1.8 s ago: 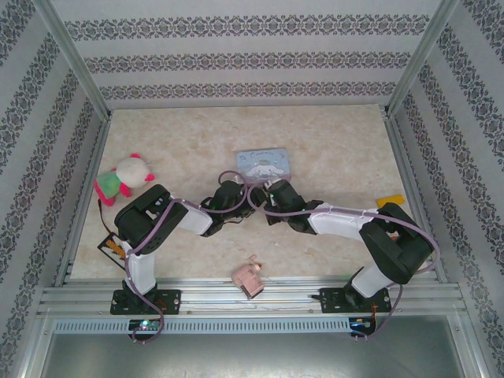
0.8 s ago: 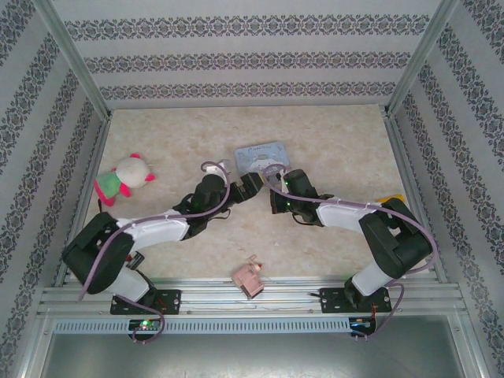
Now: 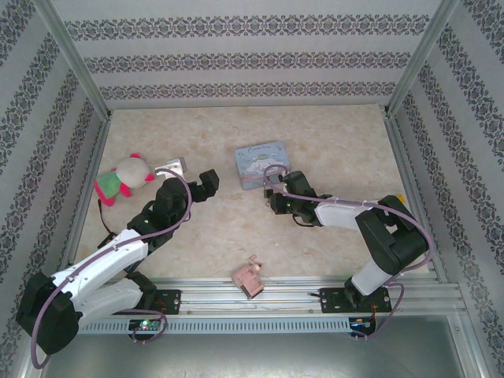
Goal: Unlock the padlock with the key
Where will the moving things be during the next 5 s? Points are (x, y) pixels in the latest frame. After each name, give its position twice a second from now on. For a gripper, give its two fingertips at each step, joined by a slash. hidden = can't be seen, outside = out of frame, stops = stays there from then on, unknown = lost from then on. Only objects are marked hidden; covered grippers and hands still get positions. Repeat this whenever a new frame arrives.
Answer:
light blue cartoon tin box: (262, 165) (262, 165) (262, 165) (262, 165) (265, 168) (266, 169) (267, 169) (269, 169) (271, 167) (272, 166) (276, 166)
small black padlock: (268, 191) (268, 191) hidden hidden hidden (274, 191) (275, 192) (276, 193) (277, 192) (280, 190) (286, 186)
small silver key: (268, 202) (267, 201) hidden hidden hidden hidden hidden (276, 202) (276, 201) (279, 198) (284, 195)
robot's left gripper: (185, 178)/(211, 172) (176, 177)/(204, 173) (179, 179)/(206, 174) (179, 177)/(206, 172) (183, 177)/(209, 172) (200, 175)/(226, 174) (223, 174)/(249, 177) (228, 178)/(253, 182) (228, 177)/(254, 181) (229, 177)/(254, 181) (226, 183)/(251, 187)
robot's right gripper: (274, 201)/(278, 201) (274, 197)/(285, 198) (260, 194)/(277, 193) (263, 194)/(276, 193) (270, 197)/(276, 197) (271, 198)/(277, 198) (271, 195)/(277, 196) (273, 191)/(278, 194) (275, 189)/(280, 192) (278, 187)/(282, 190) (284, 182)/(290, 187)

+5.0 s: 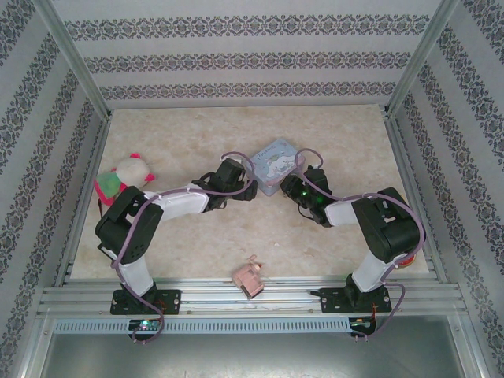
light blue cartoon tin box: (276, 166) (276, 166) (276, 166) (275, 166) (274, 165) (273, 165) (271, 165) (270, 165) (270, 165) (269, 164) (265, 164)
small silver key: (284, 195) (281, 193) (279, 193) (278, 194) (277, 194) (278, 192) (277, 191) (275, 191) hidden hidden hidden
robot's left gripper: (226, 183)/(251, 187) (241, 162)/(268, 168) (246, 169)/(270, 179) (243, 168)/(268, 179) (242, 168)/(267, 179) (242, 169)/(267, 179) (241, 169)/(266, 179) (237, 170)/(262, 179) stops
robot's right gripper: (284, 182)/(290, 187) (286, 184)/(293, 189) (287, 187)/(297, 193) (280, 181)/(291, 187) (279, 184)/(289, 189) (284, 186)/(289, 189) (289, 185)/(289, 185) (284, 186)/(294, 191) (277, 191)/(292, 193) (274, 193)/(288, 194) (285, 189)/(289, 189)

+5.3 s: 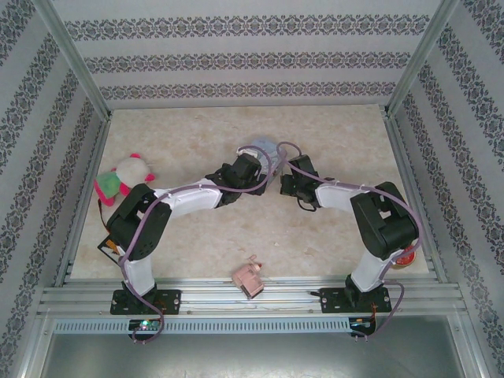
light blue cartoon tin box: (261, 164) (258, 164) (257, 164) (256, 163) (255, 162) (254, 161) (254, 161) (254, 162) (255, 165) (254, 165) (250, 164)
small black padlock: hidden (273, 184) (272, 183) hidden hidden hidden hidden (276, 172) (288, 175) (298, 185) (302, 199)
robot's left gripper: (234, 172)/(259, 179) (233, 172)/(258, 180) (231, 172)/(257, 179) (229, 172)/(255, 178) (228, 172)/(254, 178) (228, 172)/(254, 178) (228, 173)/(254, 178) (228, 173)/(253, 178) (224, 176)/(249, 182) (206, 171)/(231, 172) (221, 168)/(240, 165)
robot's right gripper: (289, 184)/(290, 184) (288, 181)/(297, 182) (273, 186)/(287, 186) (268, 185)/(283, 184) (267, 185)/(282, 184) (273, 183)/(278, 183) (273, 182)/(275, 183) (274, 176)/(275, 177) (284, 178)/(286, 179) (304, 199)/(306, 200) (304, 210)/(306, 210)

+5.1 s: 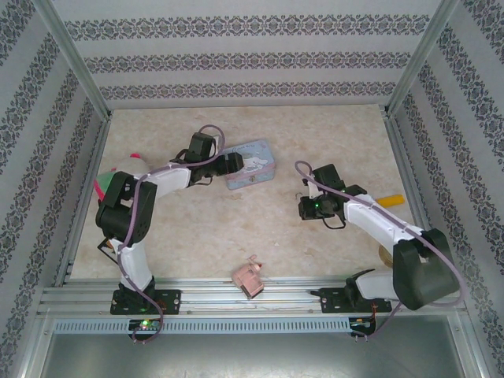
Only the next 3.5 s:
robot's left gripper: (222, 167)/(240, 163) (227, 157)/(244, 151) (206, 157)/(227, 151) (173, 168)/(199, 166) (152, 187)/(180, 185) (145, 180)/(173, 178) (155, 181)/(181, 184) (154, 174)/(180, 176)
robot's right gripper: (302, 211)/(303, 211) (298, 207)/(300, 207) (299, 207)/(304, 207) (303, 196)/(317, 198) (316, 176)/(343, 179) (339, 170)/(368, 177) (336, 178)/(365, 182) (332, 177)/(359, 179)

